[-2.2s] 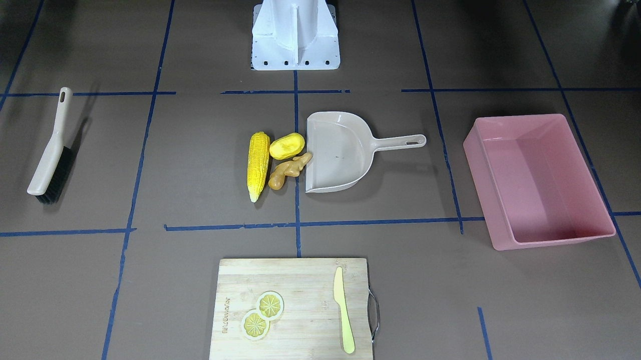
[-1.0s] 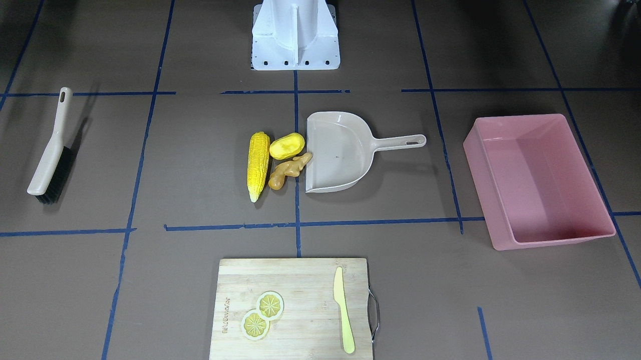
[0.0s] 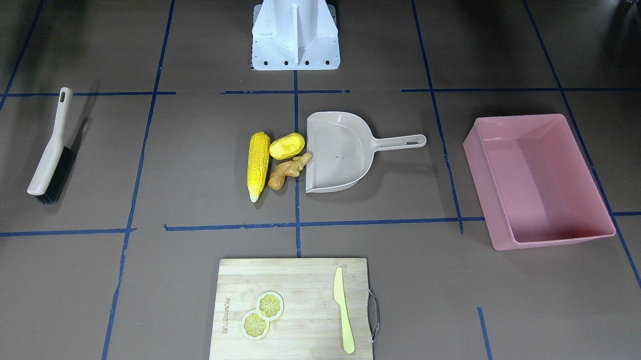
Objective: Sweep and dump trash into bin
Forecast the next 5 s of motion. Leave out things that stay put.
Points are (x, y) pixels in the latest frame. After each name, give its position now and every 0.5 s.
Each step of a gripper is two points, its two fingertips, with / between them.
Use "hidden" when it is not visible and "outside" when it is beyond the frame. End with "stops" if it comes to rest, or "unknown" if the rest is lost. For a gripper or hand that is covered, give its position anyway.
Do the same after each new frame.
robot's left gripper: outside outside/(602, 118) (581, 147)/(537, 122) (559, 153)/(517, 126) (556, 155)/(515, 129) (554, 155)/(514, 130) (554, 156)/(513, 130) (554, 156)/(514, 131) (553, 156)/(513, 131) (558, 159)/(516, 134) (543, 159)/(503, 133)
robot's right gripper: outside outside outside (33, 113)/outside (62, 117)/(28, 113) (81, 125)/(47, 121) (85, 125)/(53, 121) (83, 124)/(53, 121) (80, 124)/(52, 120) (72, 124)/(60, 122) (68, 125)/(59, 123)

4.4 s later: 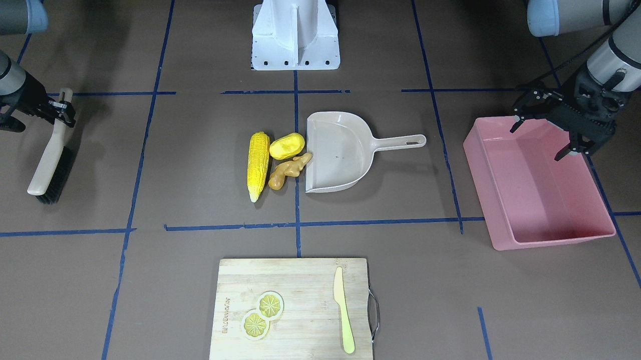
white hand brush with black bristles: (53, 155) (54, 153) (56, 151) (57, 149) (61, 144) (66, 139) (67, 137) (68, 136) stops
robot's left gripper: (557, 158)/(516, 133) (546, 160)/(506, 134) (529, 154)/(493, 124) (478, 142)/(455, 109) (434, 143)/(421, 110) (423, 151)/(413, 119) (411, 154)/(403, 123) (407, 160)/(399, 130) (400, 160)/(394, 130) (397, 161)/(392, 135) (399, 156)/(396, 146)
robot's right gripper: (75, 124)/(57, 122) (69, 125)/(59, 123) (71, 121)/(61, 120) (88, 112)/(77, 111) (97, 104)/(86, 103) (99, 100)/(88, 99) stops

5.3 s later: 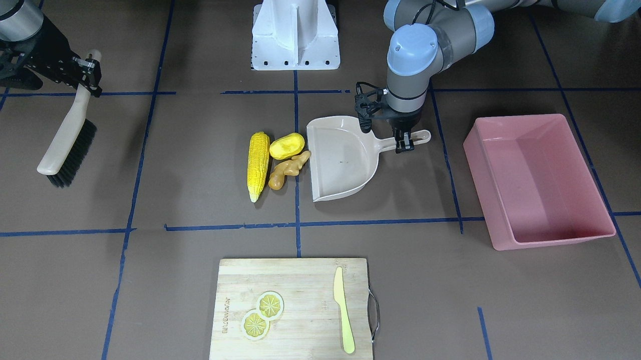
white hand brush with black bristles: (71, 131) (101, 128) (131, 125) (160, 131) (188, 145) (216, 158) (238, 155) (261, 151) (278, 148) (290, 145) (301, 142)
yellow corn cob: (258, 165) (258, 165) (258, 165) (258, 165) (258, 165) (259, 165) (270, 163) (282, 162) (294, 159) (306, 156) (318, 153)
yellow oval potato: (286, 146) (286, 146) (286, 146) (286, 146) (286, 146) (287, 146) (293, 143) (300, 140) (311, 138) (324, 136) (339, 135)
tan ginger root: (288, 169) (288, 169) (288, 169) (288, 169) (288, 169) (289, 169) (295, 171) (302, 174) (310, 177) (317, 180) (325, 181)
robot's right gripper: (102, 95)/(90, 94) (111, 93)/(100, 92) (143, 89)/(133, 88) (191, 96)/(180, 95) (213, 113)/(203, 112) (224, 121)/(214, 121) (246, 118)/(236, 118) (264, 118)/(254, 118) (280, 112)/(271, 113) (292, 110)/(282, 111) (298, 108)/(289, 109)

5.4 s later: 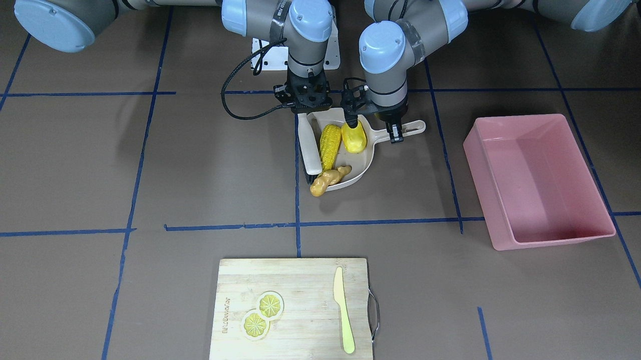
white hand brush with black bristles: (309, 139) (307, 139) (306, 140) (299, 141) (286, 142) (244, 147) (180, 154) (116, 160) (72, 160) (49, 156) (47, 154)
white dustpan: (347, 148) (347, 152) (347, 156) (345, 157) (343, 154) (346, 151) (351, 148) (392, 145) (485, 148) (591, 151) (624, 135)
yellow corn cob: (329, 151) (329, 153) (330, 154) (330, 153) (330, 150) (333, 147) (338, 144) (383, 144) (478, 147) (585, 149) (616, 134)
yellow oval potato: (354, 137) (354, 142) (354, 147) (353, 148) (352, 145) (356, 142) (363, 138) (405, 134) (493, 130) (592, 127) (625, 116)
tan ginger root: (330, 179) (335, 180) (340, 181) (342, 180) (342, 178) (346, 177) (354, 177) (407, 176) (518, 175) (635, 174) hidden
robot's left gripper: (397, 142)/(395, 132) (393, 148)/(391, 137) (396, 157)/(394, 147) (398, 157)/(395, 147) (394, 155)/(392, 144) (396, 153)/(393, 142) (402, 151)/(399, 139) (442, 137)/(437, 125) (533, 127)/(521, 116) (628, 110)/(612, 101) outside
robot's right gripper: (303, 107)/(294, 108) (305, 106)/(295, 108) (303, 107)/(294, 109) (300, 106)/(290, 108) (283, 108)/(273, 109) (247, 109)/(236, 110) (196, 116)/(183, 116) (145, 117)/(132, 116) (96, 119)/(83, 118) (84, 113)/(71, 113) (83, 112)/(69, 112)

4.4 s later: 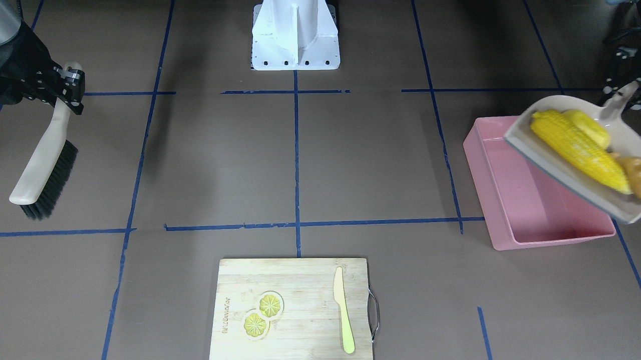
white hand brush with black bristles: (49, 156) (47, 155) (47, 153) (48, 151) (47, 149) (45, 145) (43, 141) (39, 145) (34, 149) (38, 155) (41, 160)
white dustpan: (586, 153) (619, 137) (630, 134) (628, 138) (628, 134) (629, 127) (629, 121) (590, 117) (547, 114) (507, 115) (467, 115)
yellow corn cob: (580, 151) (611, 137) (623, 135) (623, 143) (591, 152) (544, 161) (498, 171) stops
yellow oval potato: (587, 129) (620, 117) (633, 115) (634, 117) (605, 134) (561, 158) (516, 181) stops
tan ginger root: (635, 174) hidden hidden hidden hidden hidden (512, 220) stops
robot's left gripper: (617, 114)/(601, 104) outside/(640, 87) outside outside outside outside outside outside (623, 81)/(610, 70) (565, 88)/(554, 76) (534, 90)/(525, 79)
robot's right gripper: (85, 114)/(71, 113) (83, 113)/(69, 112) (82, 111)/(69, 110) (83, 110)/(69, 109) (82, 110)/(69, 109) (73, 107)/(60, 106) (71, 101)/(58, 101) (64, 101)/(52, 101) (61, 111)/(49, 111) (55, 124)/(44, 124) (61, 125)/(50, 125)

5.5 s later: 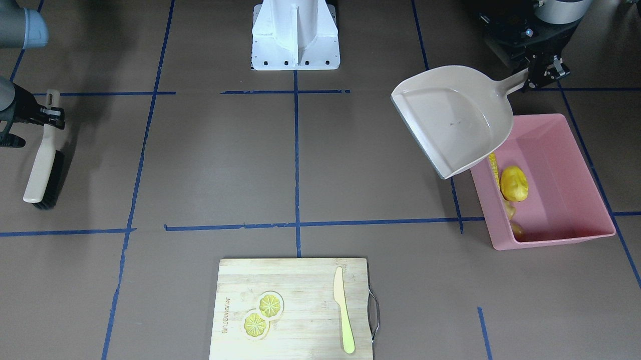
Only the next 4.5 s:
white dustpan: (459, 115) (454, 115) (449, 115) (440, 119) (417, 137) (394, 148) (371, 156) (355, 153) (352, 154) (349, 155)
robot's left gripper: (526, 90)/(517, 79) (525, 90)/(516, 79) (520, 91)/(511, 80) (506, 96)/(498, 85) (480, 125)/(474, 114) (448, 140)/(444, 129) (426, 156)/(423, 145) (407, 153)/(406, 142) (401, 153)/(399, 142) (401, 156)/(399, 145)
robot's right gripper: (64, 126)/(54, 125) (65, 127)/(53, 127) (73, 128)/(42, 127) (60, 138)/(21, 136) (24, 149)/outside (5, 155)/outside outside outside stops

